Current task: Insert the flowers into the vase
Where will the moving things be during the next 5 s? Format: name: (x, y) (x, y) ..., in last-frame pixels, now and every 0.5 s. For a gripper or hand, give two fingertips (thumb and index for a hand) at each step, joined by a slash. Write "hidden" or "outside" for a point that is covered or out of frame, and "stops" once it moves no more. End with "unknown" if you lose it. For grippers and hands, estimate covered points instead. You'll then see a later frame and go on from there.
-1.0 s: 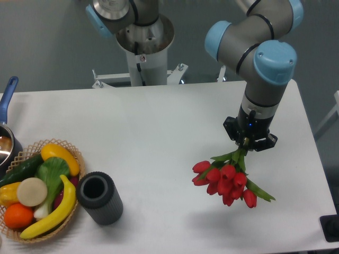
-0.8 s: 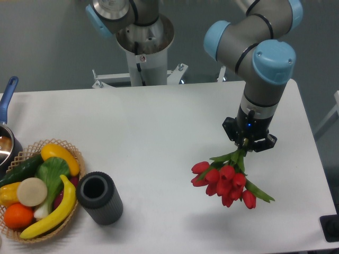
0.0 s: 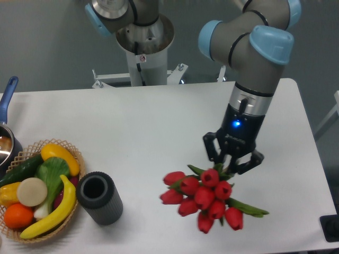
red tulip bouquet: (209, 194) (150, 182) (117, 149) (98, 135) (89, 152) (85, 162) (83, 168) (82, 174) (86, 181) (89, 188) (89, 190)
gripper: (225, 181)/(225, 181) (159, 185)/(159, 185) (118, 167)/(117, 166) (89, 154)/(88, 152) (83, 175)/(82, 173) (83, 180)/(82, 177) (84, 183)/(83, 180) (84, 187)/(82, 183) (87, 191)/(84, 186) (94, 201)/(81, 172) (96, 201)/(81, 168)

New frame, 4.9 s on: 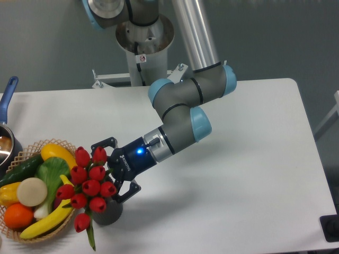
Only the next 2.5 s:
human hand: outside outside outside outside (88, 237)/(128, 214) (90, 224)/(124, 202)
gripper: (96, 201)/(81, 169) (97, 198)/(82, 166) (114, 192)/(96, 161) (158, 180)/(135, 153) (227, 172)/(196, 154) (264, 161)/(231, 149)

